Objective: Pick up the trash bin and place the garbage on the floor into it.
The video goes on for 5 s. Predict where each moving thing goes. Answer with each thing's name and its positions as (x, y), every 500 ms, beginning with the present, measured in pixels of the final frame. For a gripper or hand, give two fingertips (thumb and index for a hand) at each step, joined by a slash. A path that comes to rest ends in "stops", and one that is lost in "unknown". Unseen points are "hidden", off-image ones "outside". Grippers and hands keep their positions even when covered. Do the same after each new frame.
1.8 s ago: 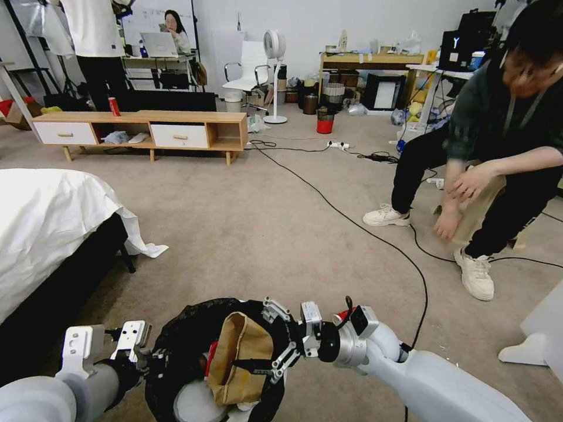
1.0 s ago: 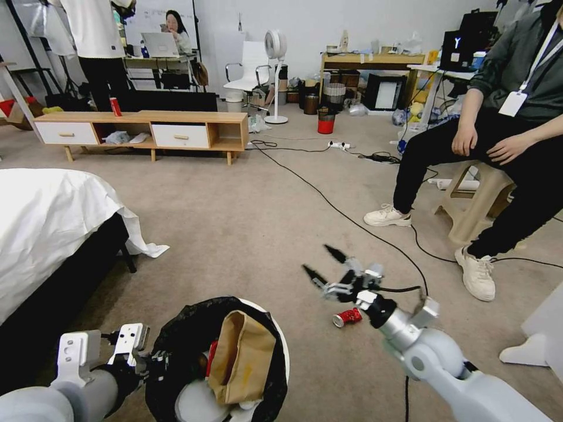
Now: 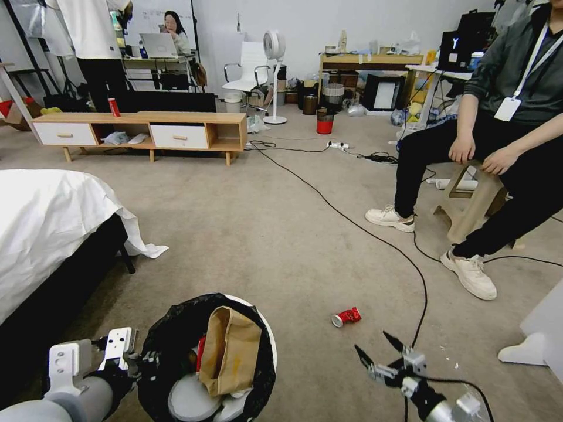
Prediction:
crushed red can: (347, 317) (347, 317) (347, 319) (348, 324) (350, 332) (352, 344) (356, 357) (362, 379) (363, 385) stops
long black cable: (374, 235) (374, 235) (374, 236) (374, 238) (375, 241) (377, 245) (378, 250) (380, 257) stops
human hand on the left: (472, 156)/(464, 164) (476, 162)/(468, 169) (477, 165)/(470, 172) (480, 166)/(473, 174) (486, 168)/(478, 176) (494, 171)/(486, 179) (503, 176)/(495, 184) (516, 185)/(508, 193) (521, 187)/(513, 195) stops
human hand on the right: (486, 161)/(481, 170) (486, 166)/(482, 175) (486, 169)/(483, 178) (490, 171)/(486, 180) (495, 174)/(491, 182) (502, 178)/(498, 187) (511, 184)/(506, 192) (524, 192)/(519, 201) (529, 194)/(524, 204) stops
robot's right gripper: (382, 322)/(354, 334) (374, 356)/(347, 372) (368, 357)/(342, 373) (370, 357)/(344, 373) (371, 358)/(345, 374) (371, 357)/(345, 374) (372, 358)/(346, 374) (373, 358)/(347, 374) (374, 363)/(347, 379) (377, 361)/(348, 371) (388, 363)/(358, 371)

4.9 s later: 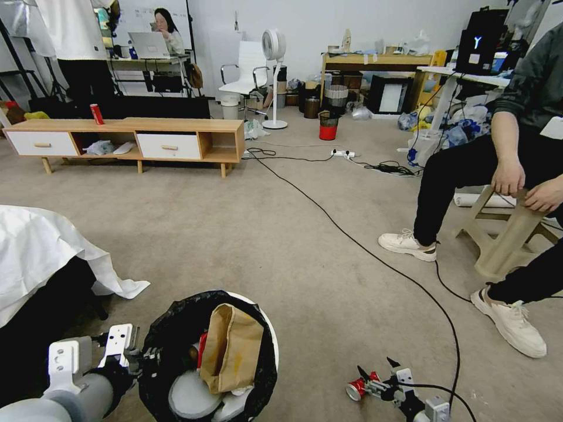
trash bin with black liner: (208, 359) (208, 358) (208, 358) (207, 357) (207, 355) (206, 355) (206, 354) (207, 358) (211, 366) (214, 375) (215, 372)
crushed red can: (363, 386) (363, 386) (363, 386) (363, 386) (369, 388) (370, 387) (374, 386) (376, 344) (348, 281) (302, 234) (237, 248)
robot's left gripper: (163, 346)/(163, 346) (163, 345)/(164, 345) (163, 344)/(163, 344) (162, 342)/(162, 342) (161, 341)/(162, 341) (161, 339)/(161, 339) (161, 338)/(161, 338) (162, 341)/(162, 341) (168, 347)/(168, 347) (174, 354)/(174, 354) (175, 348)/(176, 348)
robot's right gripper: (390, 361)/(360, 369) (391, 376)/(361, 382) (386, 375)/(358, 381) (385, 379)/(358, 386) (386, 379)/(363, 384) (382, 379)/(374, 381) (384, 380)/(379, 381) (393, 335)/(387, 336) (357, 266)/(352, 267) (311, 213)/(307, 217) (237, 210)/(235, 217)

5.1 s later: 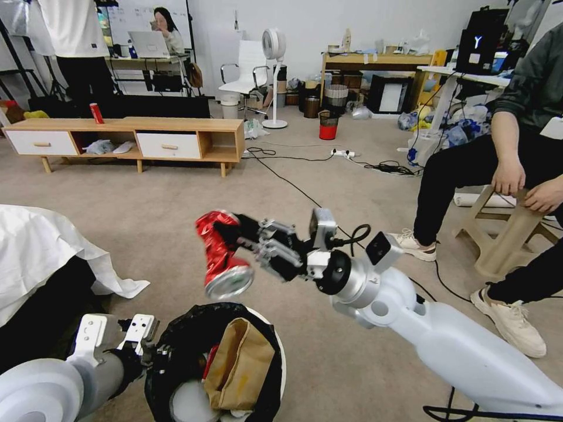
trash bin with black liner: (216, 371) (220, 371) (224, 371) (228, 372) (228, 376) (229, 378) (229, 375) (226, 370) (224, 364) (220, 360) (216, 357)
crushed red can: (223, 254) (221, 289) (219, 324) (216, 357) (212, 382) (209, 395) (207, 388) (205, 383) (204, 377) (200, 373) (197, 368)
robot's left gripper: (175, 347)/(176, 347) (175, 346)/(175, 346) (176, 345)/(176, 345) (187, 361)/(188, 361) (187, 361)/(187, 361) (186, 360)/(187, 360) (186, 361)/(187, 361) (184, 354)/(185, 354) (181, 348)/(181, 348) (176, 344)/(177, 344) (171, 343)/(172, 343)
robot's right gripper: (225, 220)/(224, 227) (207, 276)/(207, 287) (219, 307)/(220, 319) (210, 311)/(210, 323) (213, 314)/(215, 335) (217, 303)/(223, 357) (219, 299)/(226, 360) (286, 222)/(268, 240) (379, 238)/(351, 241) (440, 274)/(404, 278) (481, 304)/(436, 310)

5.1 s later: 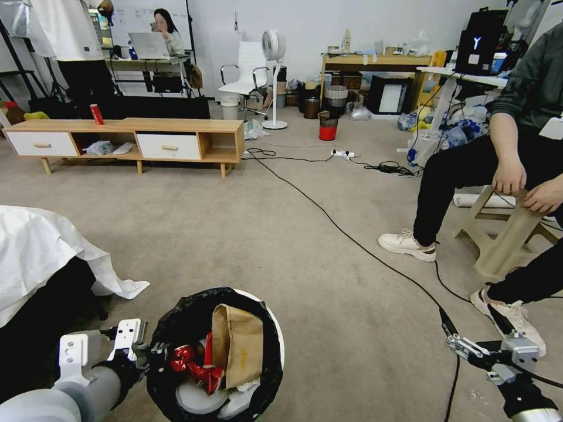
human hand on the left: (523, 186)/(515, 194) (523, 186)/(515, 194) (496, 155)/(485, 164) (417, 186)/(408, 192) (386, 235)/(376, 240) (382, 243)/(373, 246) (404, 222)/(396, 229) outside outside outside (508, 184)/(503, 193)
human hand on the right: (530, 194)/(525, 205) (530, 194)/(524, 205) (531, 194)/(526, 205) (508, 185)/(503, 193) (489, 176)/(483, 186) (486, 178)/(479, 188) (488, 171)/(482, 180) (497, 178)/(491, 187) (502, 179)/(495, 187) (506, 180)/(499, 187) (510, 181)/(502, 187)
robot's right gripper: (489, 309)/(441, 313) (491, 305)/(440, 308) (484, 305)/(435, 309) (478, 312)/(429, 317) (468, 316)/(423, 321) (467, 315)/(423, 320) stops

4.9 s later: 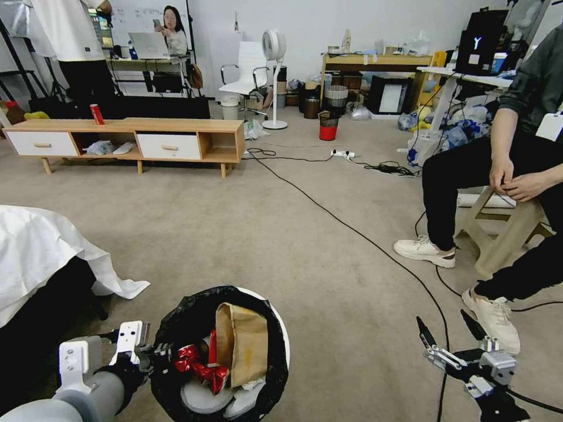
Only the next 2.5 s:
human hand on the left: (508, 184)/(503, 193) (508, 183)/(501, 193) (508, 183)/(500, 192) (511, 186)/(502, 194) (515, 188)/(506, 197) (518, 190)/(509, 199)
human hand on the right: (510, 181)/(502, 187) (510, 181)/(502, 187) (510, 180)/(502, 186) (514, 182)/(506, 189) (518, 185)/(510, 192) (521, 187)/(513, 194)

